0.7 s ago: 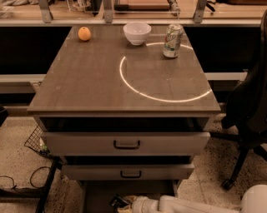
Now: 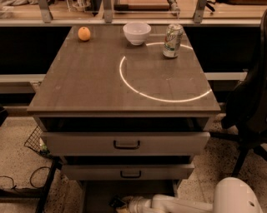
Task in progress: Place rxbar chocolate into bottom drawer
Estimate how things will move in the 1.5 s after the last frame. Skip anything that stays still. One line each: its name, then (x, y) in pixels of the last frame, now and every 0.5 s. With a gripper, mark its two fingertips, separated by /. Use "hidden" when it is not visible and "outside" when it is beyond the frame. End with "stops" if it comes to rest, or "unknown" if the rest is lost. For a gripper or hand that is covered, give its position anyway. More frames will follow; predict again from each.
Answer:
robot gripper: (116, 209)/(122, 199) (116, 209)/(122, 199) (115, 210)/(124, 197) (115, 211)/(126, 194)

